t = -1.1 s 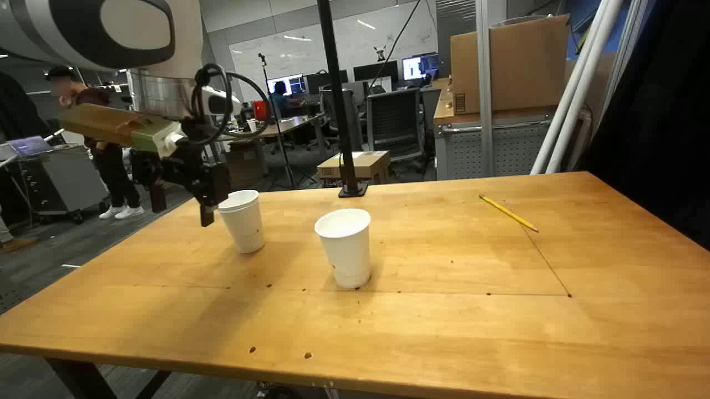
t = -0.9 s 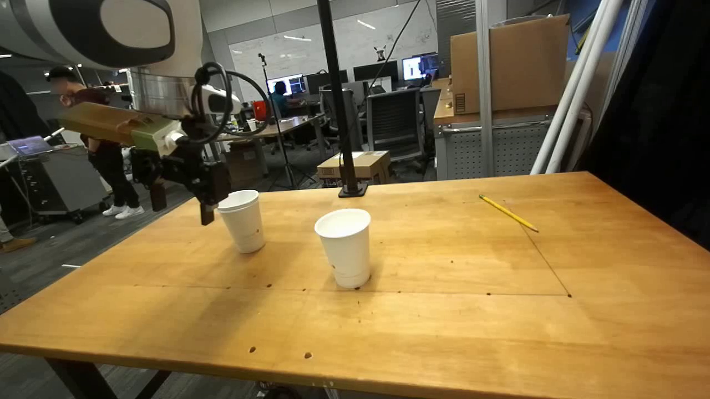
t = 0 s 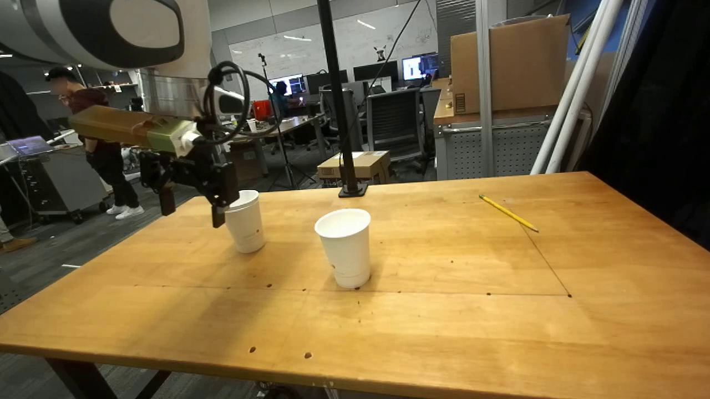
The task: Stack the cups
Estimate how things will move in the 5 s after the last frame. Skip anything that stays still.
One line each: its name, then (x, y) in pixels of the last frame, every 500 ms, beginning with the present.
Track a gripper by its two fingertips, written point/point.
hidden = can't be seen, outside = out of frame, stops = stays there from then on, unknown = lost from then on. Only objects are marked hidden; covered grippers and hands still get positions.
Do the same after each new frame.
white paper cup: (346, 248) (346, 248) (346, 248) (346, 248) (343, 248) (339, 248) (334, 248) (328, 249) (321, 249) (313, 238) (293, 186)
gripper: (218, 225)/(171, 215) (271, 216)/(218, 215) (311, 193)/(254, 199) (321, 191)/(265, 201) (340, 208)/(285, 219) (337, 239)/(283, 248) (321, 260)/(270, 269) (307, 270)/(284, 273) (295, 269)/(295, 269) (293, 253)/(293, 253) (277, 194)/(277, 194)

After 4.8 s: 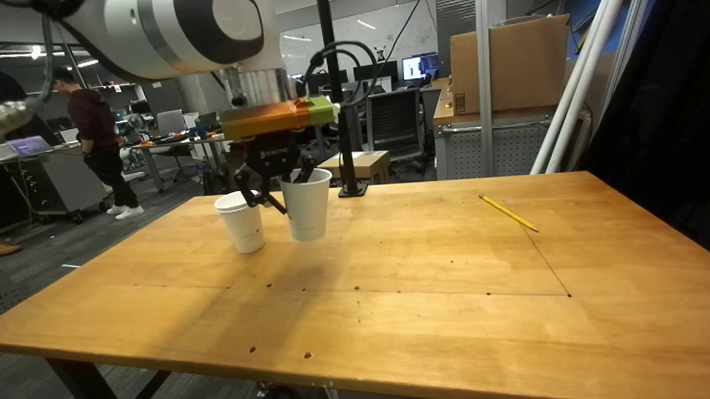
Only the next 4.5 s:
white paper cup: (306, 204) (274, 158) (237, 143) (228, 154) (219, 166) (225, 170) (228, 176) (236, 210) stops
gripper: (288, 219)/(288, 219) (258, 171)/(258, 171) (223, 157)/(223, 157) (205, 169)/(205, 169) (203, 180)/(203, 180) (210, 181)/(210, 181) (214, 187)/(214, 187) (217, 193)/(211, 194) (230, 188)/(196, 200) (237, 184)/(192, 199)

